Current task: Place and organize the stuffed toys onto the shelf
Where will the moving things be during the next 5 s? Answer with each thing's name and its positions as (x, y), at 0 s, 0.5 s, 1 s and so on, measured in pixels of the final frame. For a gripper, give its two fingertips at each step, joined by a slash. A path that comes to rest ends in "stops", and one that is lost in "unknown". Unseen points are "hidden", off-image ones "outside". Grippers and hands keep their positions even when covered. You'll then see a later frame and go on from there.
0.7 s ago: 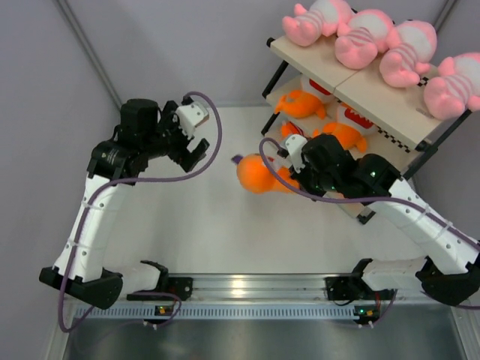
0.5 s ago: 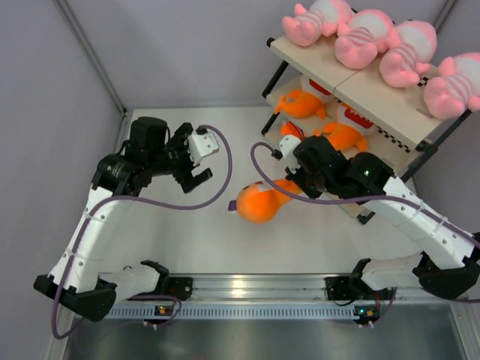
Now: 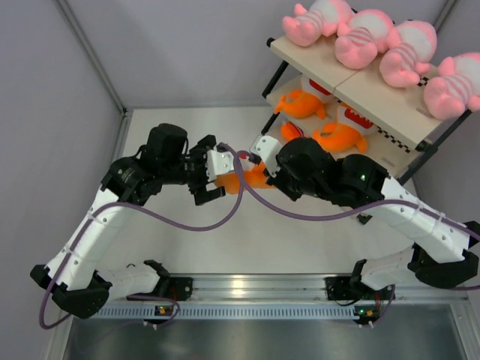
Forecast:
orange shark plush: (237, 177) (248, 170) (256, 170) (254, 170) (277, 145) (336, 152) (368, 151) (376, 161) (384, 160) stops
robot's left gripper: (218, 161)/(224, 193) (226, 173)/(226, 174) (235, 168)/(235, 169) (235, 169)/(235, 169) (215, 151)/(227, 181) (202, 150)/(217, 179) (204, 150)/(218, 180) (205, 150)/(219, 179) (205, 147)/(219, 177) stops
robot's right gripper: (278, 182)/(278, 181) (273, 192)/(287, 167) (302, 190)/(321, 157) (270, 184)/(279, 162) (291, 149)/(291, 148) (338, 152)/(339, 151) (376, 151)/(378, 151) (366, 164)/(367, 163) (378, 170)/(378, 169) (381, 171)/(384, 162) (379, 179)/(392, 150)

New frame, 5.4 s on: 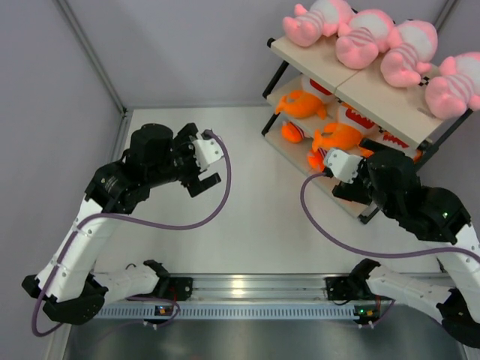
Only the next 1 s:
robot's left gripper: (200, 147)/(215, 177) (176, 180)/(194, 203) (153, 201)/(177, 213)
robot's right gripper: (358, 180)/(376, 148) (288, 218)/(298, 187) (280, 229)/(294, 206)

